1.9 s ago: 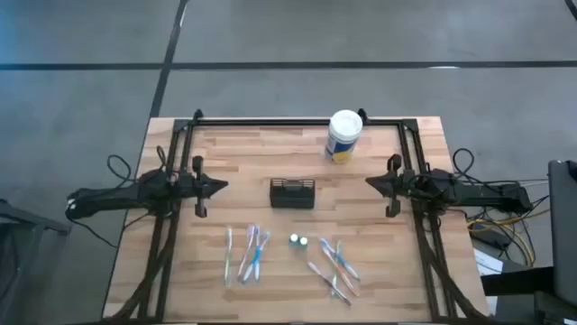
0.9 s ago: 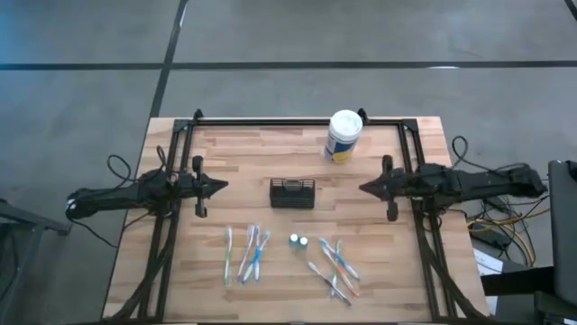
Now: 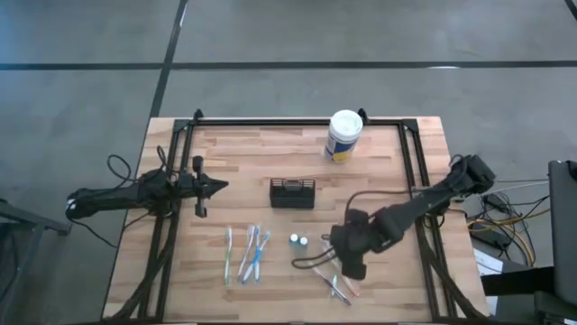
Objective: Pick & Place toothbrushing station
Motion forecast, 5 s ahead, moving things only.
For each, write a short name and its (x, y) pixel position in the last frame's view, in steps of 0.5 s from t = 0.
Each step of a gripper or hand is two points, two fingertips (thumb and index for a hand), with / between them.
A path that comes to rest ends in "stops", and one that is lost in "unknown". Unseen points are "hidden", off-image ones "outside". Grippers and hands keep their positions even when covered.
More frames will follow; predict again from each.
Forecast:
blue and white toothbrush: (340, 259) (340, 259) (340, 259) (340, 259) (340, 259) (340, 259) (339, 257) (336, 242) (334, 227) (313, 215) (297, 206)
robot's left gripper: (228, 184)/(228, 185) (228, 186)/(228, 186) (228, 186)/(228, 186) (228, 186)/(228, 186) (227, 185)/(227, 185) (226, 184)/(226, 184) (226, 184)/(226, 184) (226, 184)/(226, 184) (227, 183)/(227, 183) (237, 177)/(237, 177) (264, 173)/(262, 188)
robot's right gripper: (342, 257)/(343, 244) (346, 271)/(351, 260) (349, 269)/(354, 257) (346, 270)/(352, 260) (343, 272)/(350, 262) (346, 271)/(353, 261) (347, 267)/(348, 266) (349, 257)/(350, 256) (331, 223)/(331, 222) (302, 209)/(302, 208) (283, 204)/(283, 203)

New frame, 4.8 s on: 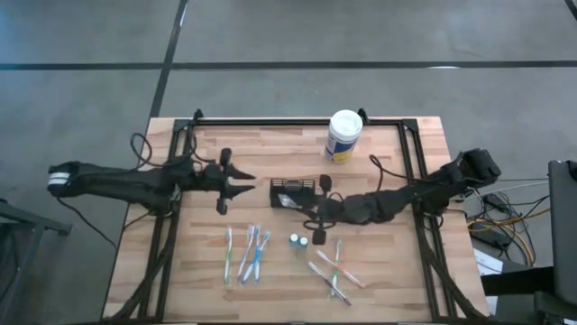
blue and white toothbrush: (298, 209) (295, 203) (292, 198) (289, 194) (286, 193) (281, 190) (283, 187) (284, 188) (283, 190) stops
robot's left gripper: (253, 175)/(252, 184) (277, 176)/(271, 196) (284, 179)/(278, 200) (282, 186)/(280, 192) (279, 188)/(279, 189) (277, 185)/(277, 187) (278, 182)/(278, 184) (279, 181)/(278, 183) (284, 183)/(283, 185) (284, 187)/(283, 188) (283, 181)/(283, 182)
robot's right gripper: (291, 206)/(291, 205) (279, 195)/(279, 193) (279, 195)/(279, 193) (278, 193)/(278, 191) (281, 194)/(282, 191) (319, 189)/(319, 184) (358, 196)/(358, 196) (368, 192)/(368, 192) stops

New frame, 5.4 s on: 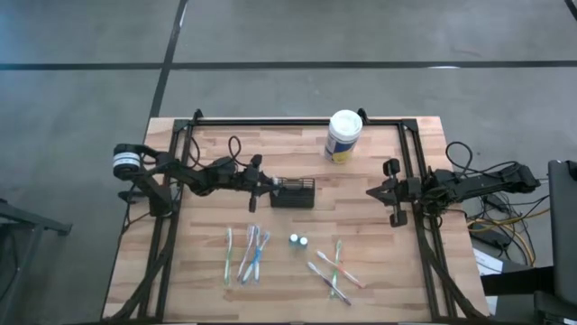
robot's left gripper: (283, 182)/(283, 184) (283, 184)/(282, 188) (284, 181)/(282, 192) (273, 175)/(271, 189) (234, 172)/(234, 180) (231, 186)/(231, 186) (228, 184)/(228, 184) (234, 194)/(234, 194) (253, 228)/(253, 231) (262, 248)/(265, 261) (263, 239)/(267, 252)

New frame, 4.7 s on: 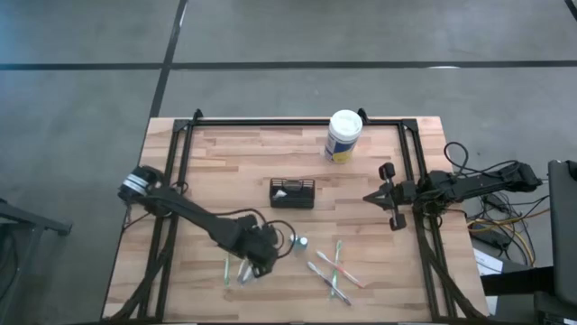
light blue toothbrush: (256, 257) (255, 257) (256, 258) (256, 252) (256, 246) (253, 236) (235, 221) (227, 215) (230, 205) (241, 183) (261, 173)
hand on the left: outside outside outside outside outside outside (25, 11)/(25, 19) (50, 31)/(52, 39) (132, 40)/(134, 48) (208, 50)/(207, 58) (270, 77)/(268, 85)
robot's left gripper: (265, 242)/(269, 255) (264, 239)/(268, 252) (265, 237)/(269, 250) (269, 244)/(269, 246) (275, 246)/(275, 247) (271, 233)/(271, 233) (248, 212)/(248, 213) (234, 210)/(234, 210) (233, 201)/(233, 201) (239, 171)/(239, 171) (263, 162)/(262, 162)

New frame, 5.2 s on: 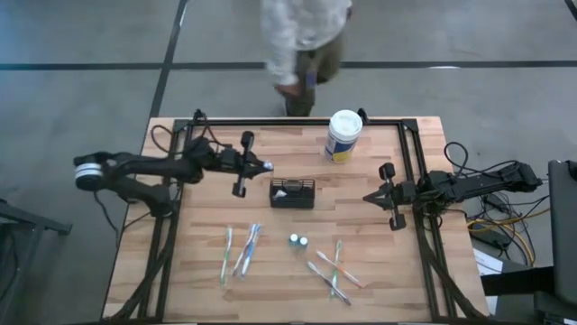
light blue toothbrush: (271, 174) (279, 179) (282, 183) stops
hand on the left: (299, 90)/(297, 97) (410, 86)/(407, 95) (458, 110)/(450, 115) outside outside outside outside outside outside outside outside
robot's left gripper: (271, 165)/(271, 165) (281, 169)/(281, 169) (285, 174)/(285, 174) (282, 174)/(282, 174) (280, 173)/(280, 173) (281, 173)/(281, 174) (281, 172)/(280, 175) (281, 165)/(280, 177) (260, 150)/(259, 165) (213, 150)/(213, 151) (222, 166)/(222, 166)

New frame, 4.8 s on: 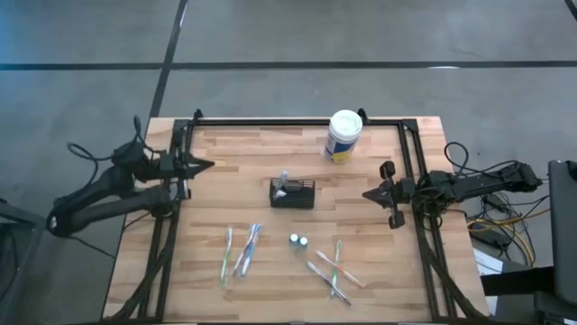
robot's left gripper: (218, 163)/(218, 163) (227, 174)/(227, 174) stops
robot's right gripper: (362, 195)/(362, 195) (362, 193)/(362, 193) (361, 192)/(361, 192) (360, 192)/(360, 192) (348, 216)/(349, 216) (341, 253)/(343, 244) (341, 269)/(346, 255) (335, 273)/(342, 258) (340, 277)/(348, 262) stops

